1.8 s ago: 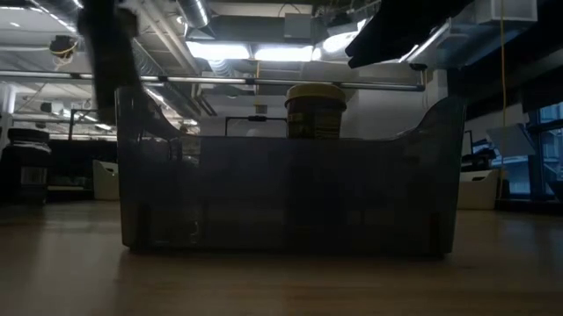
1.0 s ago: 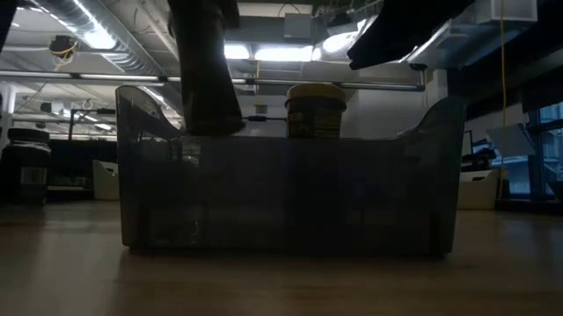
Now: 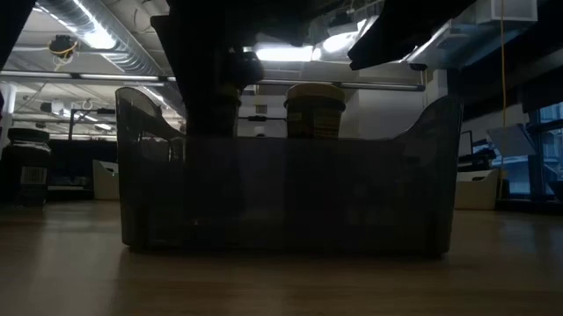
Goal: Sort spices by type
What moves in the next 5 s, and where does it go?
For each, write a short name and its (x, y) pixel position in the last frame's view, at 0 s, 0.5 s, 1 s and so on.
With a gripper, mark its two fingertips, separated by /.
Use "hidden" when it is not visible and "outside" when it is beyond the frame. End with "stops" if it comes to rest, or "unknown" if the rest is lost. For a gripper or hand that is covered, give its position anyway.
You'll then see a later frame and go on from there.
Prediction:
robot's left gripper: (223, 136)/(204, 129) (228, 137)/(209, 126) (234, 108)/(216, 90) (203, 53)/(190, 39) (158, 29)/(155, 17) (146, 62)/(140, 57) (129, 75)/(127, 71) (104, 98)/(103, 101) (72, 112)/(70, 118) (46, 126)/(38, 132) (44, 127)/(36, 134)

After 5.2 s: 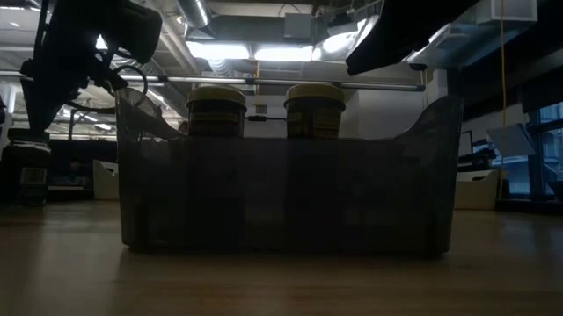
dark jar with black lid and barcode: (26, 167) (19, 168) (20, 168) (22, 167) (35, 162) (74, 143) (113, 124) (143, 121) (160, 139) (170, 147) hidden
robot's left gripper: (46, 128)/(39, 135) (14, 141)/outside (25, 147)/(9, 157) (29, 150)/(15, 158) (46, 156)/(35, 163) (49, 159)/(40, 165) (109, 121)/(108, 123) (149, 108)/(157, 109) (155, 118)/(167, 119) (170, 142)/(183, 142) (172, 161)/(185, 161)

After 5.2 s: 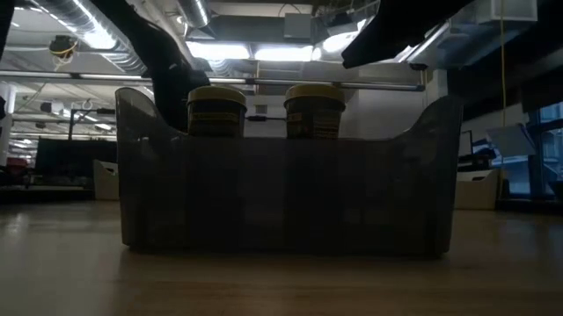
robot's left gripper: (172, 167)/(186, 167) (173, 167)/(188, 168) (174, 166)/(189, 167) (170, 161)/(187, 162) (167, 130)/(183, 130) (179, 94)/(188, 88) (172, 74)/(170, 59) (159, 62)/(153, 41) (154, 53)/(145, 33) (135, 74)/(124, 57) (121, 100)/(111, 89)
robot's right gripper: (341, 51)/(344, 61) (342, 52)/(345, 61) (342, 52)/(344, 61) (342, 52)/(344, 61) (341, 51)/(344, 61) (341, 51)/(344, 61) (340, 54)/(343, 63) (340, 55)/(343, 64) (367, 24)/(352, 51) (373, 20)/(355, 50) (369, 22)/(353, 50)

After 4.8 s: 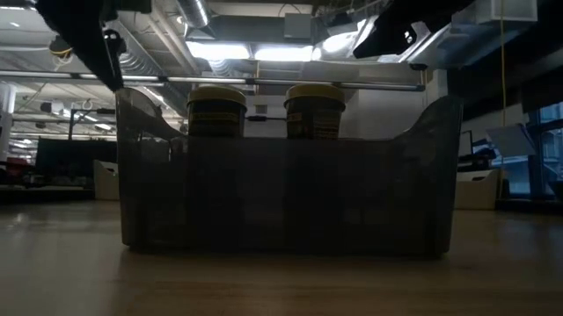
small spice bottle with dark cap: hidden hidden hidden hidden hidden hidden hidden (183, 149) hidden (272, 149) (271, 155)
robot's left gripper: (125, 95)/(114, 82) (136, 99)/(136, 92) (166, 98)/(182, 99) (179, 127)/(197, 130) (172, 150)/(192, 157) (178, 154)/(193, 159) (179, 154)/(192, 158) (179, 129)/(192, 132) (214, 94)/(225, 92) (268, 113)/(275, 109) (276, 140)/(280, 138)
robot's right gripper: (372, 19)/(354, 50) (364, 24)/(350, 51) (354, 31)/(347, 51) stops

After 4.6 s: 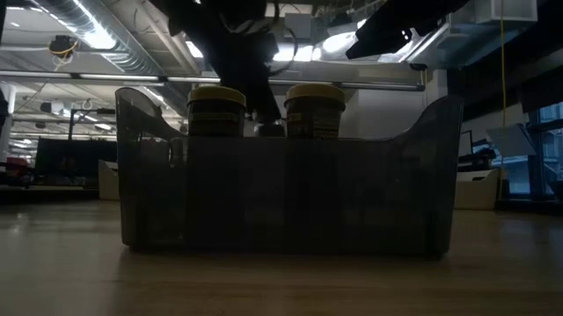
small spice bottle with dark cap: (272, 149) (271, 157) (271, 164) hidden hidden hidden hidden hidden hidden hidden (287, 146)
robot's left gripper: (272, 121)/(278, 117) (276, 141)/(280, 139) (277, 142)/(280, 140) (276, 151)/(281, 149) (281, 134)/(287, 131) (239, 85)/(241, 77) (210, 54)/(208, 44) (212, 40)/(210, 32) stops
robot's right gripper: (354, 30)/(347, 51) (352, 33)/(347, 51) (352, 32)/(347, 51) (351, 31)/(348, 52) (350, 29)/(348, 53) (334, 15)/(337, 41) (284, 74)/(302, 86) (253, 117)/(272, 127) (250, 134)/(270, 140) (248, 140)/(265, 145) (257, 143)/(268, 145)

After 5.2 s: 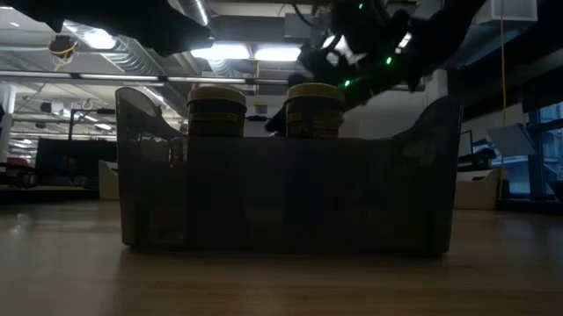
small spice bottle with dark cap: (287, 146) (352, 109) (399, 107) (415, 129) hidden hidden hidden hidden hidden hidden hidden
robot's right gripper: (268, 122)/(280, 125) (336, 85)/(349, 83) (388, 92)/(402, 86) (404, 118)/(419, 111) (407, 132)/(424, 128) (408, 136)/(427, 135) (407, 131)/(426, 130) (401, 153)/(419, 152) (399, 162)/(422, 160) (393, 147)/(419, 145) (380, 101)/(401, 105)

